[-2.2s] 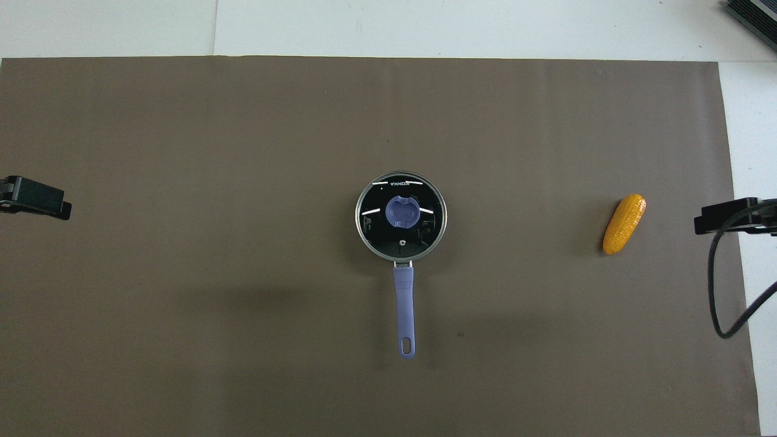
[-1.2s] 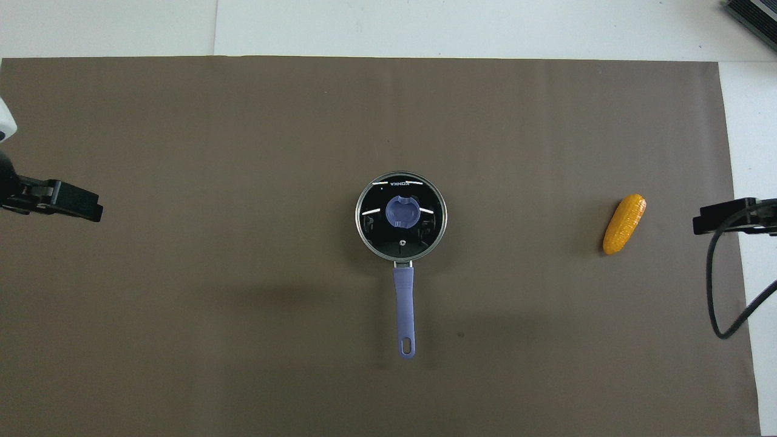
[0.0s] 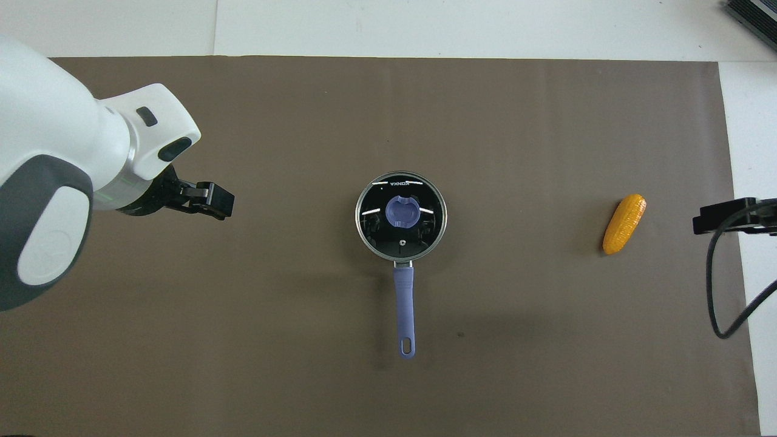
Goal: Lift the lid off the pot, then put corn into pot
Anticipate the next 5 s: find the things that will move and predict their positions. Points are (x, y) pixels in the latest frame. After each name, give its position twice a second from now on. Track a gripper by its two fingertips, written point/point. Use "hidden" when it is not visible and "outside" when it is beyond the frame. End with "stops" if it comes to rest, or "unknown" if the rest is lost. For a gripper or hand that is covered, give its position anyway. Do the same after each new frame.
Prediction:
glass lid with blue knob: (401, 216) (401, 216) (401, 216) (401, 216) (401, 216) (401, 216) (400, 216) (399, 216) (398, 215) (388, 211) (349, 200)
robot's left gripper: (217, 214)/(154, 207) (288, 207)/(230, 204) (355, 210)/(302, 211) (389, 215)/(340, 220) (418, 221)/(370, 229) (427, 212)/(380, 220) (421, 209)/(376, 217) (417, 210)/(385, 216) (417, 210)/(385, 216) (409, 209)/(376, 215) (368, 193)/(332, 195)
robot's right gripper: (771, 227)/(700, 225) (773, 227)/(702, 225) (774, 227)/(703, 225) (774, 227)/(703, 225) (775, 227)/(704, 225) (775, 228)/(705, 226) (776, 228)/(705, 226) (776, 228)/(705, 226) (776, 228)/(705, 226) (766, 226)/(696, 225) (708, 198)/(649, 198)

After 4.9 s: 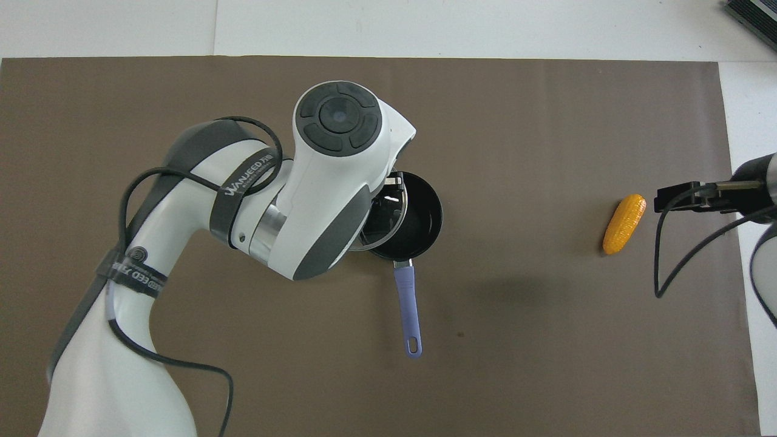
glass lid with blue knob: (362, 205) (284, 182) (208, 179) (163, 192) (134, 208) (138, 217) stops
yellow corn cob: (624, 225) (624, 225) (624, 225) (624, 225) (624, 225) (624, 222) (614, 217) (573, 210) (503, 210) (418, 214) (399, 218)
robot's left gripper: (379, 197)/(343, 201) (300, 178)/(263, 174) (222, 177)/(188, 168) (170, 195)/(138, 184) (138, 209)/(109, 200) (148, 223)/(120, 214) (150, 221)/(122, 213) (151, 215)/(109, 203) (143, 195)/(96, 189) (143, 192)/(88, 190) (109, 196)/(49, 195)
robot's right gripper: (722, 206)/(660, 205) (651, 181)/(601, 180) (648, 200)/(603, 191) (650, 225)/(608, 212) (647, 226)/(606, 214) (631, 224)/(614, 220) (626, 210)/(607, 208) (595, 208)/(573, 208) (496, 207)/(475, 207) (424, 215)/(404, 215) (408, 217)/(389, 217)

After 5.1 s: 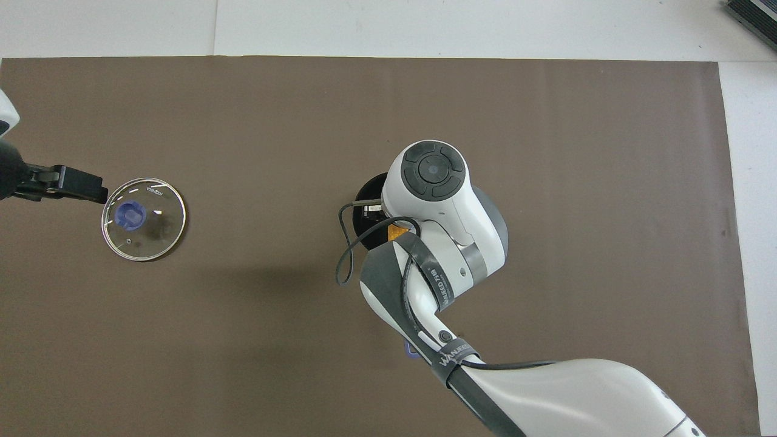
robot's left gripper: (104, 197)/(43, 196) (79, 204)/(14, 205) (69, 207)/(1, 207) stops
robot's right gripper: (408, 216)/(389, 216) (409, 210)/(391, 210) (407, 215)/(389, 215) (407, 221)/(389, 221) (404, 222)/(385, 221) (414, 215)/(370, 214) (480, 187)/(431, 181) (594, 178)/(538, 172) (683, 202)/(618, 194) (733, 224)/(662, 221) (738, 223)/(668, 224)

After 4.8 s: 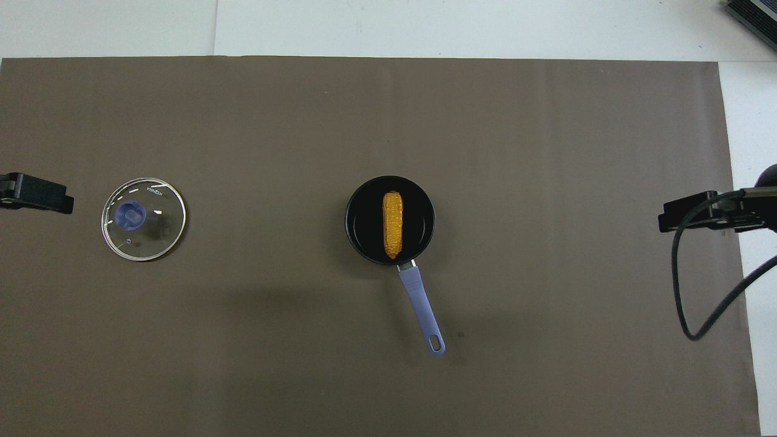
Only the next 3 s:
robot's right gripper: (736, 223)/(665, 223) (741, 222)/(672, 224) outside/(715, 223) (757, 219)/(686, 225) (759, 220)/(687, 225) (771, 213)/(698, 217) (773, 213)/(699, 217)

